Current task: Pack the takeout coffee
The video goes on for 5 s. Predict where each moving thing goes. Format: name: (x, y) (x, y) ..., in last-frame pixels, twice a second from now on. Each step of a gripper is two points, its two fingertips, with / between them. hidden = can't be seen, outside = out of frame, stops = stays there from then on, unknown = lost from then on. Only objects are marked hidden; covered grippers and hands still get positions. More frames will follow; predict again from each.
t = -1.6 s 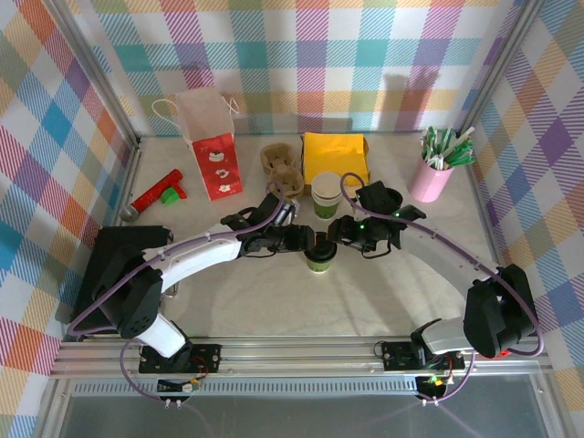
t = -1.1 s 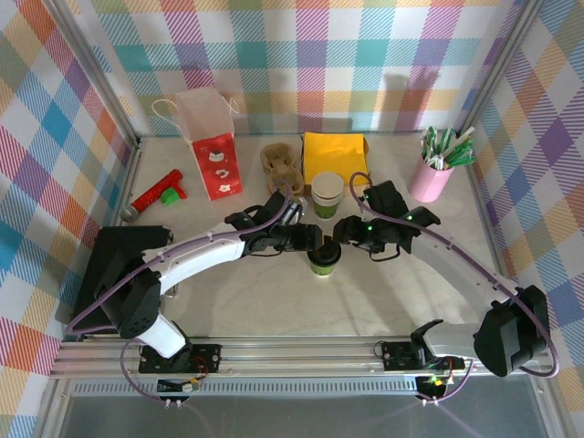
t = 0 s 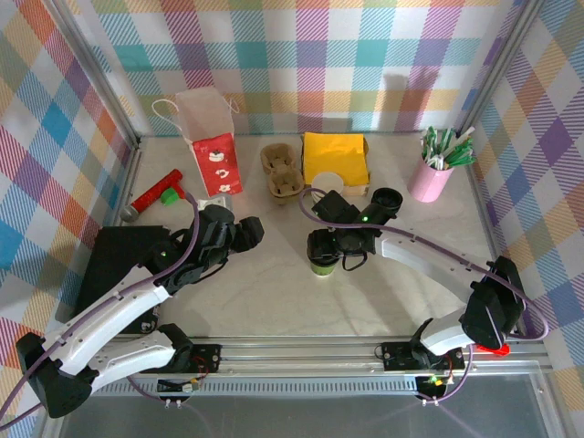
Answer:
green coffee cup with black lid: (323, 258) (323, 258) (323, 258) (324, 258) (325, 258) (325, 258) (340, 252) (365, 241) (390, 230) (408, 221) (416, 217)
robot's right gripper: (316, 249)/(341, 247) (313, 250)/(340, 247) (314, 253)/(340, 250) (313, 254)/(339, 250) (314, 255)/(340, 250) (315, 256)/(341, 252) (317, 254)/(341, 251) (331, 242)/(354, 240) (377, 223)/(400, 226) (407, 213)/(429, 220) (408, 204)/(434, 214)

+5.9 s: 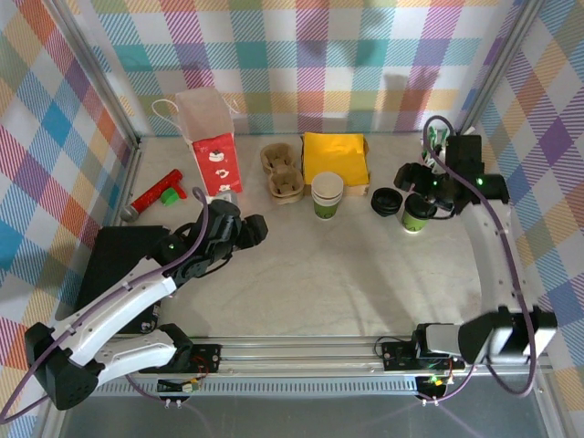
brown pulp cup carrier: (282, 170) (282, 170) (282, 170) (282, 170) (282, 170) (284, 169) (285, 163) (281, 152) (273, 156) (300, 233) (302, 240)
robot's left gripper: (239, 229)/(260, 223) (248, 210)/(270, 204) (258, 195)/(276, 190) (266, 195)/(279, 190) (268, 192)/(277, 189) (271, 189)/(276, 186) (275, 183)/(276, 183) (271, 161)/(271, 161) (251, 176)/(251, 176) (272, 242)/(272, 242) (278, 245)/(278, 245)
robot's right gripper: (402, 180)/(430, 193) (367, 200)/(383, 209) (356, 214)/(375, 217) (354, 215)/(373, 218) (354, 215)/(373, 218) (353, 216)/(372, 219) (354, 216)/(373, 218) (356, 207)/(375, 207) (347, 203)/(365, 199) (316, 231)/(336, 218) (301, 246)/(321, 232)

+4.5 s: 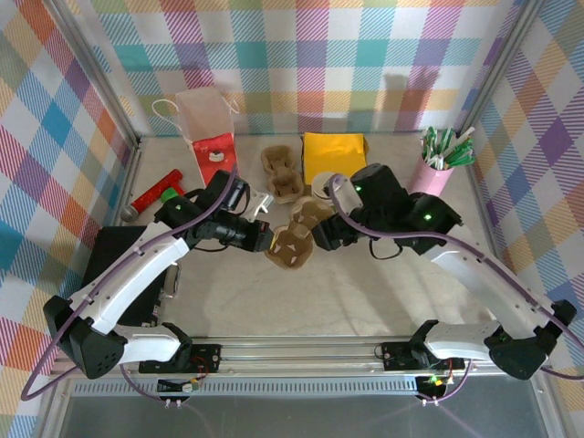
brown pulp cup carrier: (300, 233) (302, 240) (303, 241) (305, 242) (306, 243) (306, 243) (310, 245) (318, 259) (323, 269) stops
robot's left gripper: (272, 242)/(272, 242) (278, 245)/(278, 245) (279, 247)/(279, 247) (279, 248)/(279, 248) (281, 246)/(281, 247) (281, 246)/(281, 246) (262, 216)/(276, 221) (187, 152)/(203, 146) (171, 144)/(186, 136) (178, 134)/(189, 129) (185, 136)/(185, 136)
robot's right gripper: (316, 232)/(336, 218) (301, 246)/(321, 232) (298, 250)/(318, 235) (300, 247)/(317, 234) (301, 246)/(317, 234) (303, 244)/(314, 236) (311, 244)/(320, 237) (318, 256)/(325, 248) (317, 264)/(323, 257) stops

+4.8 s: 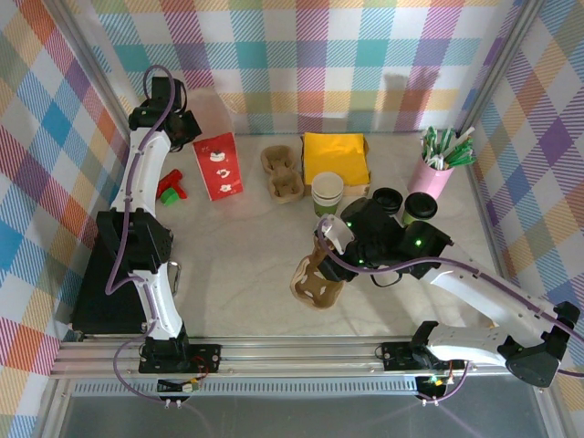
brown pulp cup carrier: (325, 271) (326, 271) (332, 269) (341, 258) (341, 242) (321, 236) (319, 228) (316, 230) (314, 232) (315, 235) (314, 238)
red and white paper bag: (212, 146) (212, 163) (224, 193) (264, 232) (295, 245) (308, 256) (309, 255) (310, 255) (311, 255) (312, 254) (313, 251)
robot's left gripper: (184, 135)/(184, 135) (185, 147)/(185, 146) (194, 183)/(194, 183) (233, 224)/(233, 224) (265, 232)/(265, 232) (278, 237)/(278, 237) (280, 235)/(280, 235) (282, 235)/(282, 235) (283, 235)/(283, 235) (284, 235)/(284, 235) (283, 230)/(287, 233)
robot's right gripper: (320, 268)/(326, 260) (321, 267)/(326, 260) (328, 265)/(334, 258) (335, 259)/(341, 249) (337, 244)/(343, 233) (312, 239)/(318, 230) (311, 235)/(317, 229) (312, 239)/(319, 235) (312, 234)/(320, 231) (317, 236)/(325, 233) (317, 239)/(325, 235)

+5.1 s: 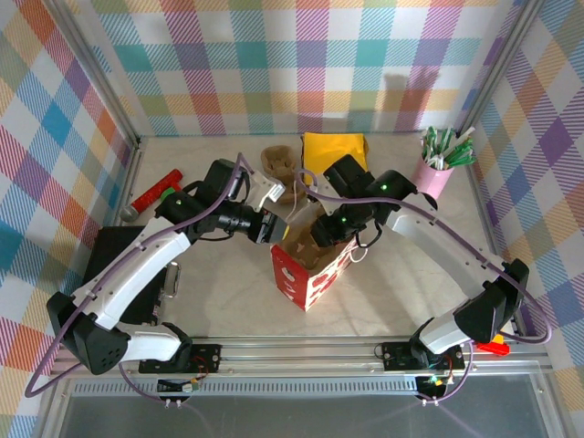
brown pulp cup carrier: (314, 239) (313, 244) (313, 247) (313, 247) (312, 247) (313, 249) (315, 251) stops
robot's right gripper: (317, 240)/(324, 235) (315, 243)/(322, 237) (312, 245)/(319, 238) (309, 245)/(315, 237) (306, 240)/(311, 231) (307, 247)/(312, 238) (314, 248)/(319, 238) (317, 253)/(322, 243) (317, 256)/(322, 246) (315, 257)/(321, 247) (310, 260)/(322, 240)

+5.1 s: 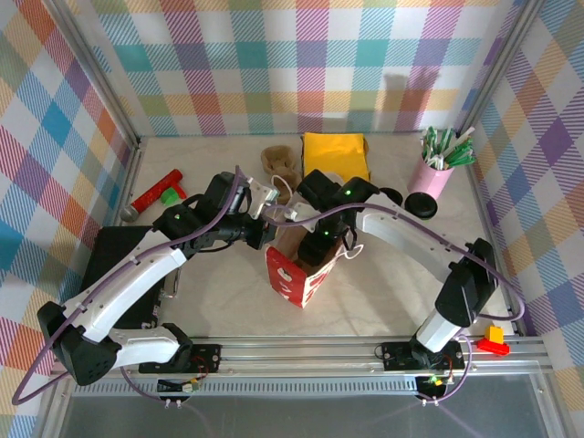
robot's left gripper: (276, 228)/(276, 229) (275, 228)/(276, 228) (265, 217)/(277, 222) (273, 197)/(288, 203) (297, 211)/(308, 214) (305, 227)/(310, 229) (308, 237)/(311, 239) (307, 241)/(310, 242) (312, 243)/(312, 243) (315, 251)/(315, 251) (316, 251)/(316, 251)
robot's right gripper: (308, 258)/(321, 236) (300, 239)/(319, 217) (313, 204)/(340, 192) (343, 206)/(369, 210) (341, 211)/(364, 218) (335, 214)/(355, 221) (334, 215)/(350, 221) (334, 217)/(349, 222) (336, 220)/(346, 224) stops

